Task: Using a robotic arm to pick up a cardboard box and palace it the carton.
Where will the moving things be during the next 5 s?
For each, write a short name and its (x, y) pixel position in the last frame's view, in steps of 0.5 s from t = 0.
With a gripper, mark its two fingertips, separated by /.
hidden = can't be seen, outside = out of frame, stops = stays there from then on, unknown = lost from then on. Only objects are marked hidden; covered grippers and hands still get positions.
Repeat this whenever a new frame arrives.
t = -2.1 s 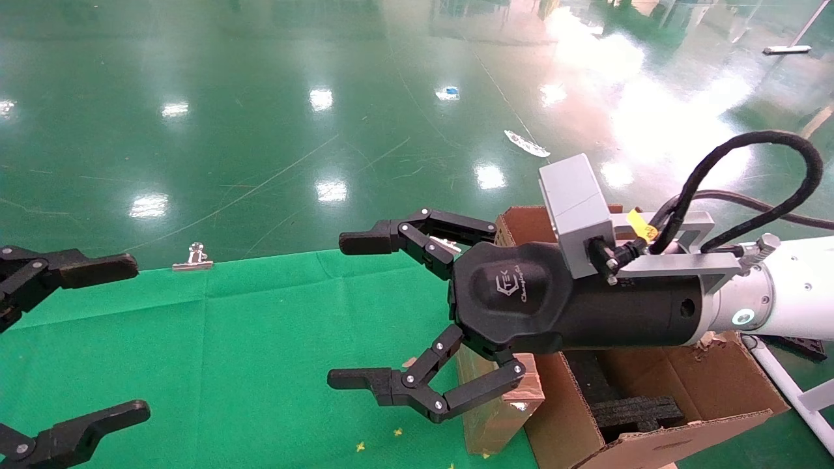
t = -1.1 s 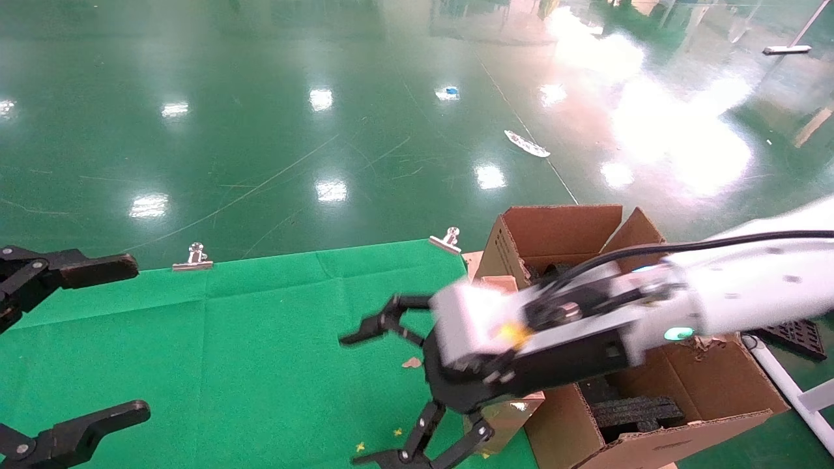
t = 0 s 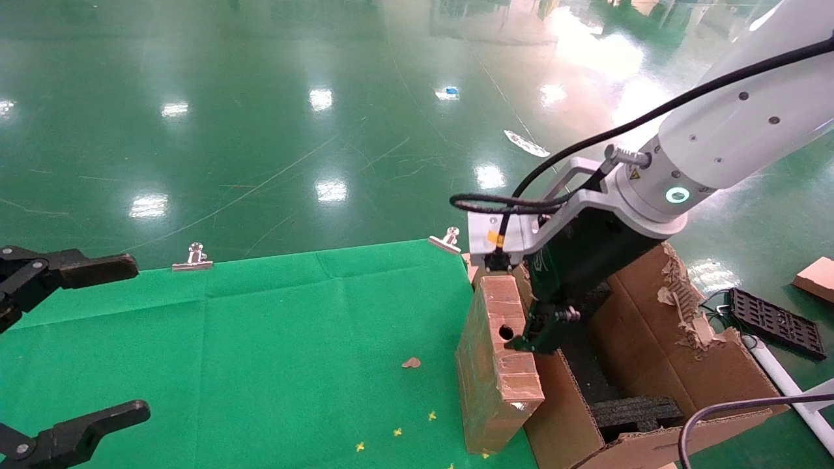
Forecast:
small brown cardboard box: (496, 367) (496, 367) (496, 367) (496, 367) (497, 368) (498, 368) (499, 369) (489, 279) (533, 151) (665, 244) (671, 294)
robot's left gripper: (65, 460)/(55, 325) (65, 460)/(55, 325) (65, 460)/(55, 325) (65, 460)/(55, 325) (65, 460)/(55, 325) (67, 458)/(57, 326) (79, 439)/(70, 335) (91, 404)/(87, 357) (93, 384)/(92, 374) (93, 383)/(92, 374) (92, 398)/(88, 361)
robot's right gripper: (502, 352)/(495, 292) (514, 373)/(506, 313) (511, 354)/(531, 305) (491, 365)/(522, 332) (487, 376)/(518, 344) (496, 384)/(525, 350) (501, 388)/(521, 362) (473, 310)/(481, 298) (559, 161)/(566, 155) (655, 245)/(663, 242) (669, 296)/(677, 295)

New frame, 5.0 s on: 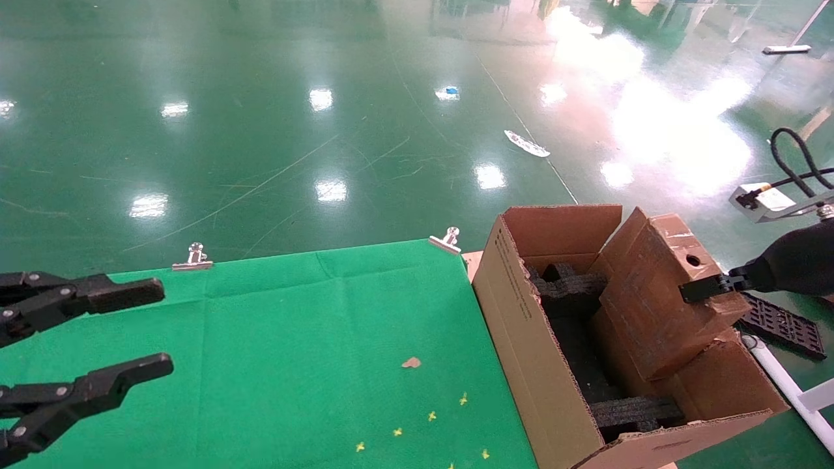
small brown cardboard box: (671, 297) (656, 316) (641, 334) (630, 349) (631, 348) (632, 347) (610, 366) stops
robot's left gripper: (92, 400)/(88, 360) (80, 436)/(71, 336) (68, 457)/(58, 326) stops
robot's right gripper: (669, 298)/(677, 297) (664, 325)/(672, 323) (649, 349)/(656, 347) (621, 371)/(627, 368) (620, 370)/(628, 367) (624, 355)/(641, 347) (618, 298)/(648, 285) (614, 193)/(647, 170) (560, 178)/(588, 147) (474, 207)/(496, 167) (407, 251)/(424, 196)

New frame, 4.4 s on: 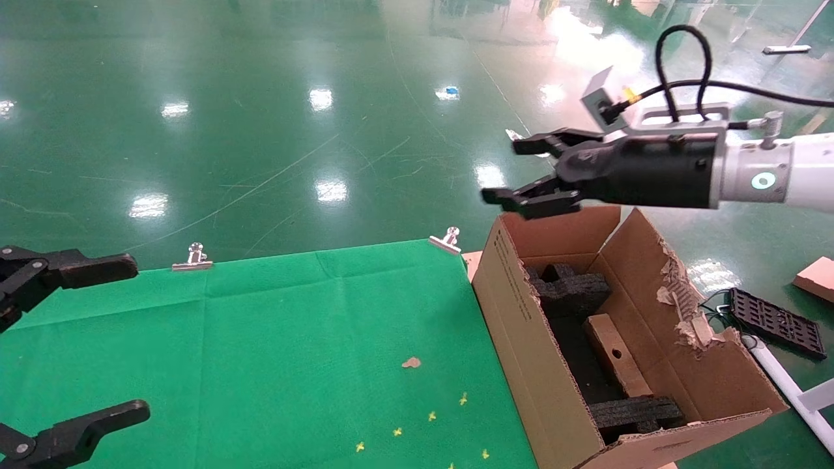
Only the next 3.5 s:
robot's right gripper: (490, 200)/(513, 163) (419, 241)/(437, 189) (369, 306)/(379, 230) (347, 388)/(349, 279) (347, 387)/(349, 278) (348, 382)/(350, 275) stops

